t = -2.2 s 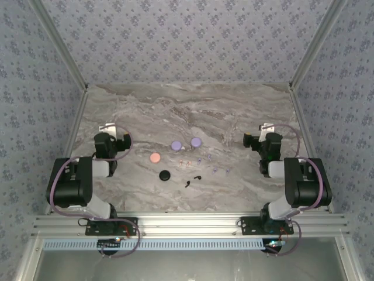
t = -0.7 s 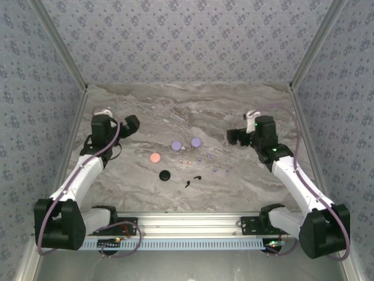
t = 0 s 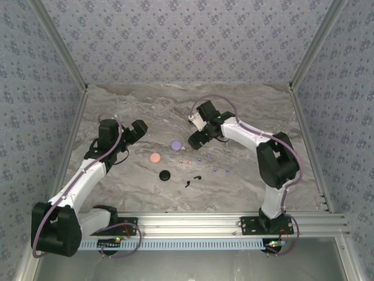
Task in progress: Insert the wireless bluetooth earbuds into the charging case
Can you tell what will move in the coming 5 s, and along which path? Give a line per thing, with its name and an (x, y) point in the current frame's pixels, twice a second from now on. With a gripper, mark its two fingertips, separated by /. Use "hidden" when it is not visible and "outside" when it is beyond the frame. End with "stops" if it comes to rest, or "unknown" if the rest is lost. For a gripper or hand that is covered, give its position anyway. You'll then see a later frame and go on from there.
round purple charging case: hidden hidden hidden hidden hidden (209, 125) (212, 123) (210, 124) (210, 124) (209, 124) (206, 118)
robot's left gripper: (131, 137)/(144, 125) (129, 138)/(143, 126) (129, 138)/(143, 127) (129, 138)/(143, 127) (140, 133)/(153, 124) (175, 125)/(184, 122) (195, 125)/(203, 126) (204, 127)/(209, 128) (206, 128)/(209, 128) (207, 128)/(208, 128) (202, 119)/(204, 121)
robot's right gripper: (194, 143)/(207, 132) (191, 150)/(200, 140) (191, 149)/(200, 140) (192, 148)/(198, 141) (198, 143)/(204, 136) (207, 130)/(214, 123) (208, 128)/(215, 120) (205, 130)/(212, 122) (204, 129)/(212, 121) (203, 131)/(214, 119) (212, 137)/(228, 121)

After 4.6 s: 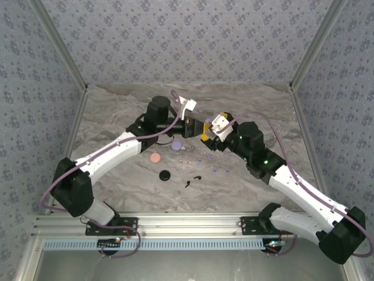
round purple charging case: (209, 124) (205, 117) (205, 124) (205, 123) (203, 124) (196, 130) (189, 136) stops
robot's left gripper: (207, 127)/(208, 127) (202, 118)/(204, 120) (202, 124)/(203, 127) (203, 126)/(204, 128) (203, 127)/(204, 129) (194, 135)/(195, 138) (186, 140)/(187, 143) stops
robot's right gripper: (203, 133)/(217, 117) (213, 135)/(229, 121) (213, 130)/(224, 121) (211, 124)/(223, 118) (210, 118)/(221, 112) (227, 132)/(239, 133) (228, 166)/(240, 168) (227, 168)/(236, 170) (224, 168)/(232, 169) (224, 169)/(230, 170) (225, 167)/(229, 168)

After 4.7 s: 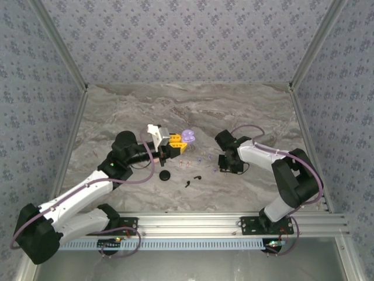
round purple charging case: (188, 137) (191, 134) (193, 131) (195, 130) (195, 130) (195, 131) (194, 130) (192, 130) (191, 130) (188, 135) (186, 139)
purple earbud: hidden hidden (203, 131) hidden hidden hidden hidden hidden (195, 131) (193, 136) (190, 140)
robot's left gripper: (185, 141)/(186, 143) (186, 139)/(187, 142) (190, 134)/(191, 137) (193, 134)/(194, 136) (193, 134)/(194, 137) (193, 134)/(195, 137) (194, 135)/(195, 137) (194, 134)/(195, 137) (189, 133)/(190, 136) (186, 140)/(188, 143) (184, 143)/(185, 146)
robot's right gripper: (225, 170)/(229, 171) (224, 157)/(228, 157) (214, 134)/(218, 133) (202, 123)/(206, 122) (200, 124)/(204, 123) (200, 126)/(204, 125) (199, 129)/(203, 128) (202, 128)/(213, 127) (223, 147)/(234, 149) (216, 164)/(224, 165) (212, 168)/(218, 169)

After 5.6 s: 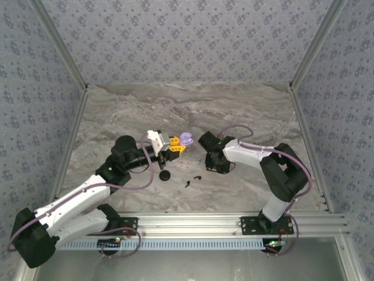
round purple charging case: (186, 139) (186, 139) (190, 139) (193, 142) (193, 142) (193, 142) (192, 141) (192, 140) (193, 136) stops
robot's left gripper: (183, 143)/(184, 146) (183, 143)/(184, 146) (187, 141)/(189, 144) (191, 145)/(192, 148) (191, 146)/(192, 148) (191, 145)/(192, 148) (190, 144)/(191, 147) (190, 144)/(191, 146) (190, 140)/(191, 142) stops
robot's right gripper: (212, 169)/(217, 170) (213, 167)/(217, 168) (216, 141)/(220, 141) (203, 134)/(206, 133) (192, 136)/(195, 135) (192, 137)/(195, 136) (192, 138)/(195, 137) (187, 139)/(194, 136) (201, 131)/(218, 125) (189, 138)/(201, 133) (185, 139)/(194, 132)

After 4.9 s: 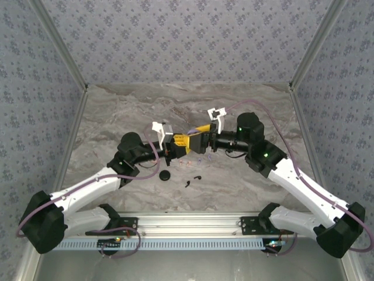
round purple charging case: (193, 137) (194, 140) (183, 124) (176, 124) (170, 127) (164, 130) stops
robot's left gripper: (192, 141)/(193, 143) (192, 141)/(193, 143) (183, 125)/(184, 126) (166, 128)/(167, 127) (162, 132)/(164, 131) (158, 133)/(164, 131) (152, 126)/(159, 123) (135, 127)/(148, 124) (124, 137)/(140, 131) (121, 139)/(138, 134) (121, 141)/(138, 135)
robot's right gripper: (184, 139)/(193, 132) (192, 141)/(203, 133) (215, 134)/(236, 133) (222, 137)/(243, 140) (218, 140)/(239, 143) (219, 142)/(239, 145) (215, 148)/(237, 148) (185, 147)/(203, 136) (171, 150)/(184, 139) (172, 152)/(181, 142) (174, 150)/(180, 144)

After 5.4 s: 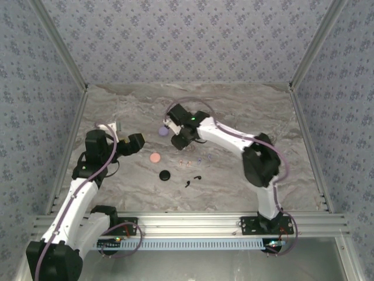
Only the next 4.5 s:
round purple charging case: hidden (183, 128) hidden hidden hidden (175, 124) (181, 126) (185, 128) stops
robot's left gripper: (127, 140)/(142, 136) (146, 125)/(153, 126) (163, 129)/(167, 133) (170, 129)/(173, 131) (174, 129)/(176, 131) (175, 129)/(176, 130) (178, 127)/(179, 129) (182, 129)/(184, 131) stops
robot's right gripper: (178, 144)/(185, 137) (183, 131)/(189, 122) (179, 129)/(184, 118) (176, 132)/(181, 121) (174, 133)/(179, 122) (174, 136)/(182, 118) (188, 139)/(203, 122) (189, 131)/(203, 119) (190, 120)/(203, 113) (189, 119)/(202, 113)

